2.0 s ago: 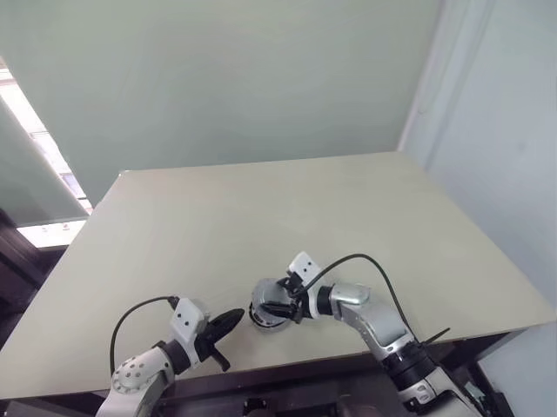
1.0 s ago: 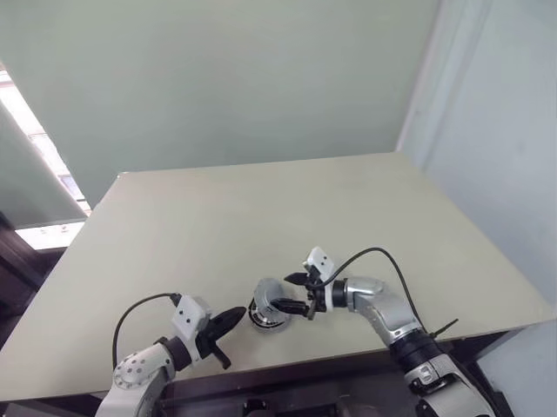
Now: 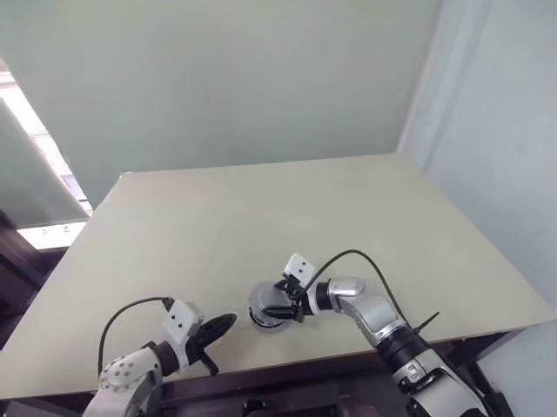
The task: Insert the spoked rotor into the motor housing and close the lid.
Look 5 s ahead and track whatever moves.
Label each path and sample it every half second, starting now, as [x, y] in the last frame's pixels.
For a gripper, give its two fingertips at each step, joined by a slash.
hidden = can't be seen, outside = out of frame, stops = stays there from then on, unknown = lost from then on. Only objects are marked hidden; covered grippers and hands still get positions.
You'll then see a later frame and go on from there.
gray round lid: [270, 303] [270, 306] [270, 309] [271, 311] [272, 312] [274, 313] [277, 315] [279, 313] [279, 312] [277, 313] [273, 314]
left gripper: [237, 315]/[231, 318] [237, 317]/[231, 320] [238, 318]/[233, 321] [243, 317]/[238, 320] [248, 316]/[242, 319] [257, 311]/[253, 315] [265, 307]/[261, 312] [270, 304]/[265, 309] [272, 301]/[267, 307] [271, 301]/[266, 307] [267, 304]/[262, 309]
right gripper: [262, 310]/[273, 286] [259, 315]/[271, 294] [260, 317]/[270, 298] [262, 318]/[272, 299] [263, 319]/[273, 299] [264, 320]/[274, 299] [267, 322]/[278, 300] [276, 313]/[289, 291] [281, 301]/[293, 288] [282, 301]/[294, 299] [276, 303]/[290, 312]

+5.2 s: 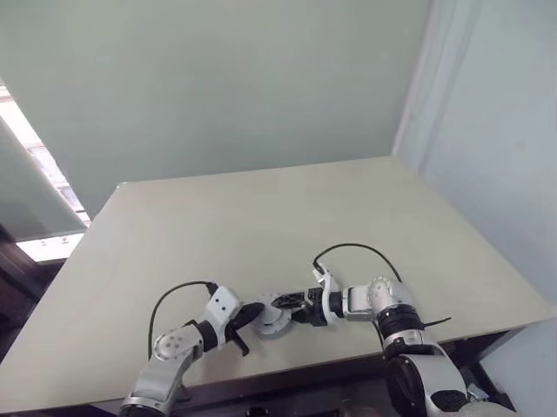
gray round lid: [271, 315] [268, 314] [265, 313] [263, 312] [260, 311] [257, 305] [255, 294] [253, 281] [250, 284] [245, 278] [240, 271]
gray motor housing: [272, 320] [270, 319] [267, 318] [265, 317] [263, 316] [259, 311] [257, 299] [254, 288] [252, 291] [247, 284] [242, 277]
left gripper: [265, 305]/[260, 309] [264, 304]/[259, 309] [263, 302]/[258, 308] [261, 302]/[257, 305] [249, 295]/[233, 289] [227, 283]/[206, 281] [215, 286]/[213, 292] [229, 273]/[225, 289] [253, 269]/[246, 292] [245, 264]/[240, 285] [238, 259]/[234, 278]
right gripper: [271, 303]/[286, 315] [275, 303]/[285, 315] [279, 305]/[283, 314] [278, 303]/[281, 311] [275, 303]/[280, 311] [273, 298]/[277, 306] [273, 288]/[277, 295] [272, 275]/[276, 283] [269, 277]/[273, 285] [266, 275]/[270, 282] [264, 273]/[267, 278]

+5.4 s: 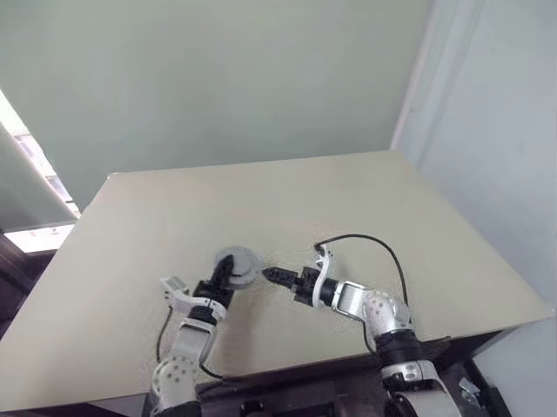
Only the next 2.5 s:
gray round lid: [237, 266] [187, 263] [178, 273] [174, 282] [171, 284] [169, 284]
gray motor housing: [238, 271] [190, 267] [181, 277] [178, 285] [174, 288] [171, 288]
left gripper: [231, 255]/[229, 272] [186, 251]/[188, 268] [177, 256]/[178, 275] [167, 267]/[172, 286] [210, 259]/[193, 262] [265, 262]/[236, 248]
right gripper: [262, 272]/[265, 275] [269, 288]/[285, 268] [268, 295]/[288, 268] [269, 296]/[288, 268] [290, 282]/[311, 259] [324, 268]/[347, 251]

